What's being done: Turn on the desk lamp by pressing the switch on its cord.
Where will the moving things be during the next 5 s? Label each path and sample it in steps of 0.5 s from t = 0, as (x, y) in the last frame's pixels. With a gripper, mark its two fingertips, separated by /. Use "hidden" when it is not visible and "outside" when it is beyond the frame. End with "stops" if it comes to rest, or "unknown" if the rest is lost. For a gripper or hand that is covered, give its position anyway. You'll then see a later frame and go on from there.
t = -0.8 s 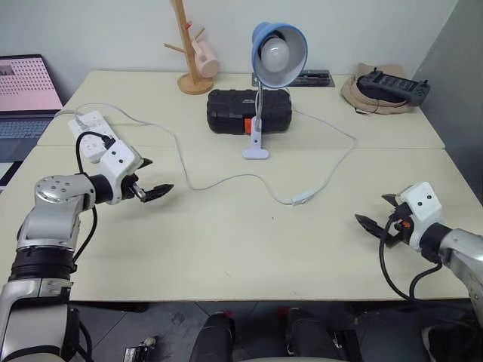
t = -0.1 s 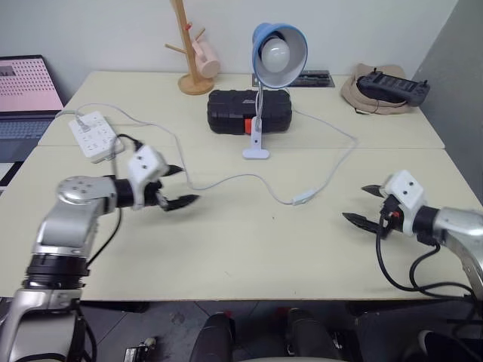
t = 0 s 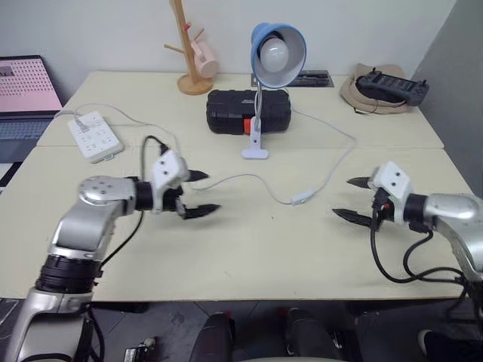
white inline cord switch: (303, 198) (303, 198) (303, 194) (298, 178) (294, 162) (290, 157) (287, 158) (285, 158) (285, 157) (283, 174) (280, 192)
left gripper: (209, 176)/(221, 206) (225, 188)/(235, 220) (234, 193)/(244, 224) (238, 185)/(249, 206) (243, 177)/(255, 187) (261, 165)/(266, 167) (273, 158)/(277, 160) (284, 152)/(286, 153) (282, 150)/(284, 152) (246, 164)/(256, 179) (211, 179)/(229, 208)
right gripper: (346, 182)/(331, 210) (320, 182)/(316, 210) (302, 182)/(304, 210) (301, 175)/(301, 191) (300, 167)/(298, 173) (296, 166)/(293, 169) (293, 168)/(290, 170) (291, 168)/(288, 171) (291, 168)/(288, 170) (289, 178)/(286, 184) (288, 189)/(285, 198)

